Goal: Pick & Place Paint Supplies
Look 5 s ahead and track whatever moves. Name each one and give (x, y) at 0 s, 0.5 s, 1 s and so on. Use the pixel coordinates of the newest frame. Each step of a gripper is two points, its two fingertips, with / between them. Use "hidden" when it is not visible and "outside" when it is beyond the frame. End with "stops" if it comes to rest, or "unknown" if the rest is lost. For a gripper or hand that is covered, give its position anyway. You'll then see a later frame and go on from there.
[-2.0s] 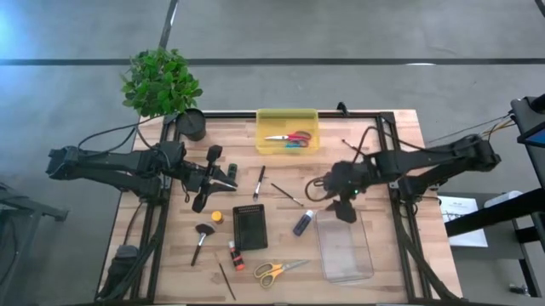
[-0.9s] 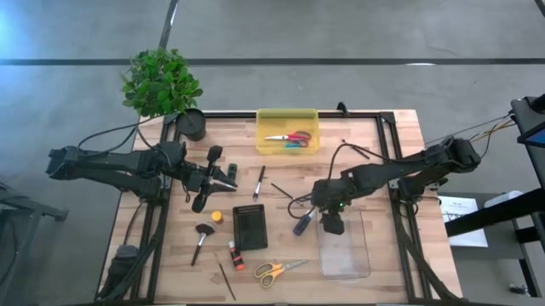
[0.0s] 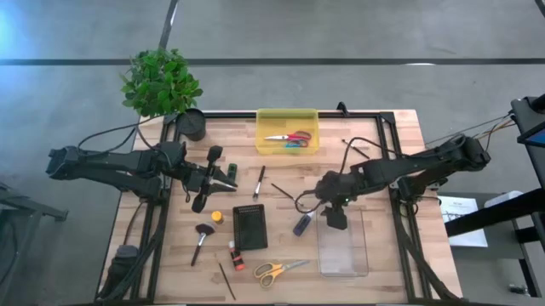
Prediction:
robot's left gripper: (238, 187)/(237, 190) (237, 153)/(238, 157) (241, 173)/(241, 177) (237, 227)/(235, 230) (258, 264)/(254, 272) (264, 286)/(260, 296) (265, 277)/(263, 284) (265, 281)/(262, 288) (267, 285)/(264, 292) (268, 283)/(265, 290) (265, 278)/(264, 282)
robot's right gripper: (320, 214)/(320, 204) (311, 195)/(311, 183) (303, 233)/(298, 220) (304, 202)/(304, 188) (315, 199)/(316, 185) (325, 215)/(325, 201) (331, 232)/(331, 217) (332, 236)/(332, 221) stops

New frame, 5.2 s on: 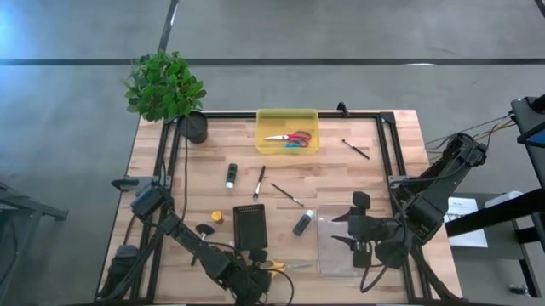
yellow-handled scissors: (280, 269) (280, 269) (277, 272) (275, 264) (281, 215) (285, 133) (290, 132) (286, 129) (282, 143) stops
robot's left gripper: (264, 279)/(264, 280) (264, 281)/(263, 283) (262, 285)/(261, 287) (255, 280)/(254, 281) (267, 230)/(267, 232) (273, 151)/(273, 152) (274, 142)/(273, 143) (273, 139)/(273, 140) (276, 133)/(275, 139) (266, 145)/(265, 152) (223, 174)/(222, 182)

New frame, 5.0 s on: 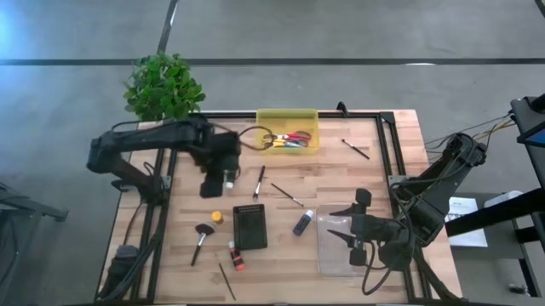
black fan brush: (201, 242) (201, 242) (201, 242) (201, 242) (201, 242) (201, 242) (201, 242) (201, 242) (200, 242) (203, 247) (207, 256)
robot's left gripper: (223, 174)/(222, 182) (209, 196)/(208, 204) (203, 204)/(202, 212) (217, 206)/(215, 214) (202, 227)/(201, 235) (182, 232)/(184, 239) (189, 226)/(192, 233) (197, 222)/(201, 227) (199, 223)/(202, 227) (201, 233)/(201, 233) (204, 245)/(204, 245)
robot's right gripper: (328, 230)/(329, 215) (328, 230)/(329, 215) (326, 229)/(328, 215) (326, 230)/(328, 215) (326, 230)/(328, 216) (326, 231)/(327, 217) (326, 237)/(327, 222) (329, 241)/(329, 226) stops

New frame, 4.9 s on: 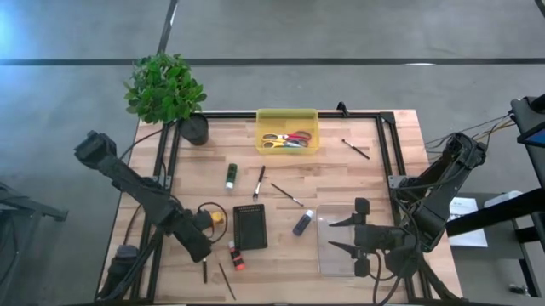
black fan brush: (204, 258) (218, 248) (232, 239) (241, 225) (250, 220) (257, 224) (261, 227) (274, 230) (316, 239) (345, 241) (343, 241)
robot's left gripper: (203, 243)/(203, 243) (215, 252)/(215, 252) (227, 234)/(227, 234) (235, 212)/(235, 212) (240, 213)/(240, 213) (255, 222)/(255, 222) (259, 226)/(259, 226) (252, 219)/(252, 224) (249, 218)/(248, 223) (260, 228)/(259, 232) (261, 230)/(260, 235)
robot's right gripper: (328, 242)/(329, 227) (328, 242)/(329, 227) (323, 245)/(324, 230) (304, 238)/(304, 223) (282, 228)/(280, 213) (248, 233)/(246, 218) (246, 232)/(246, 231) (258, 234)/(258, 233) (313, 235)/(313, 234) (336, 237)/(336, 236) (338, 236)/(339, 234)

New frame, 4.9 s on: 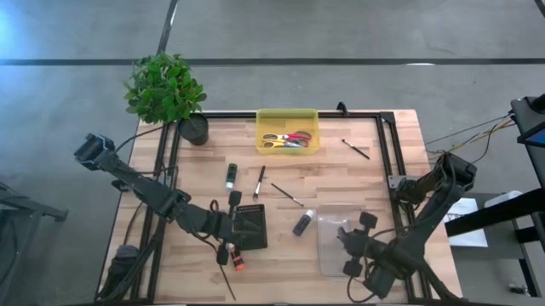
thin black paintbrush: (226, 277) (226, 277) (226, 277) (226, 277) (226, 277) (226, 277) (226, 277) (225, 278) (232, 281) (241, 283) (253, 281)
robot's left gripper: (261, 230)/(260, 234) (262, 231)/(261, 236) (261, 231)/(260, 235) (261, 231)/(260, 235) (235, 240)/(234, 244) (213, 259)/(211, 263) (215, 251)/(213, 254) (218, 254)/(216, 258) (217, 256)/(217, 257) (221, 269)/(221, 270) (241, 262)/(241, 262)
robot's right gripper: (338, 236)/(338, 235) (338, 236)/(339, 232) (335, 241)/(339, 228) (328, 245)/(331, 230) (327, 243)/(330, 229) (327, 244)/(331, 230) (328, 245)/(331, 230) (328, 245)/(331, 230) (328, 245)/(331, 230) (327, 246)/(330, 231) (319, 255)/(321, 240)

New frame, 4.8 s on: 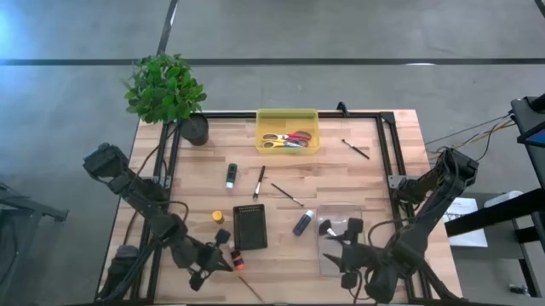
thin black paintbrush: (247, 285) (262, 274) (274, 266) (274, 266) (274, 266) (274, 266) (274, 266) (273, 269) (272, 275) (277, 266) (277, 267)
robot's left gripper: (233, 271)/(233, 271) (253, 252)/(253, 252) (258, 248)/(258, 248) (252, 268)/(250, 272) (258, 266)/(256, 275) (255, 264)/(254, 269) (251, 258)/(251, 263) (251, 264)/(250, 268) (251, 269)/(251, 270) (257, 264)/(257, 264) (259, 264)/(259, 265)
robot's right gripper: (323, 253)/(325, 238) (306, 260)/(308, 244) (294, 251)/(293, 236) (301, 267)/(298, 251) (306, 276)/(302, 259) (308, 279)/(305, 262) (309, 279)/(305, 263) (310, 280)/(306, 264) (311, 282)/(307, 265) (310, 283)/(305, 267) (286, 277)/(283, 262)

